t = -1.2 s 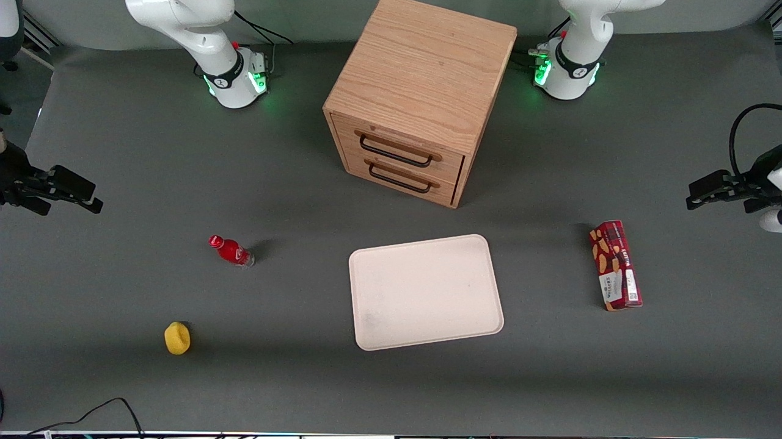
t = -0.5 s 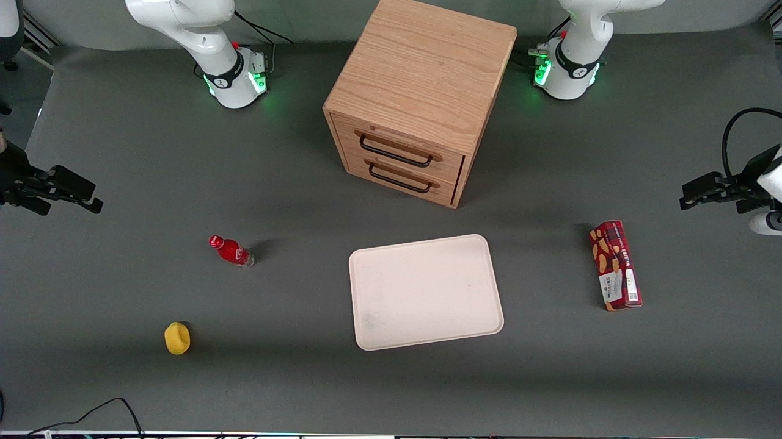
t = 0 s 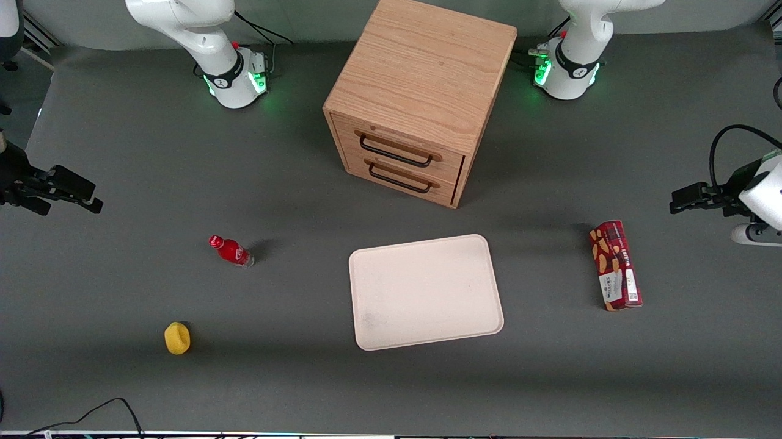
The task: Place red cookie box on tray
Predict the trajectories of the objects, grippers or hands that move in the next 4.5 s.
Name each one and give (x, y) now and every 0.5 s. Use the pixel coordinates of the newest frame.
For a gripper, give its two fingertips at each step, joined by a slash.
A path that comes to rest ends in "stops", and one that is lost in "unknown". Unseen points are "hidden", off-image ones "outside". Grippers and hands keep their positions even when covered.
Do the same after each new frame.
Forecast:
red cookie box: (616, 265) (616, 265) (614, 265) (599, 265) (545, 266) (482, 271) (482, 276) stops
gripper: (672, 209)/(721, 212) (629, 248)/(668, 248) (602, 273)/(633, 271) (608, 272)/(614, 271) (536, 268)/(540, 267) (476, 278)/(479, 278) (479, 283)/(486, 281) (470, 288)/(503, 281) (578, 271)/(622, 260) (696, 230)/(748, 227)

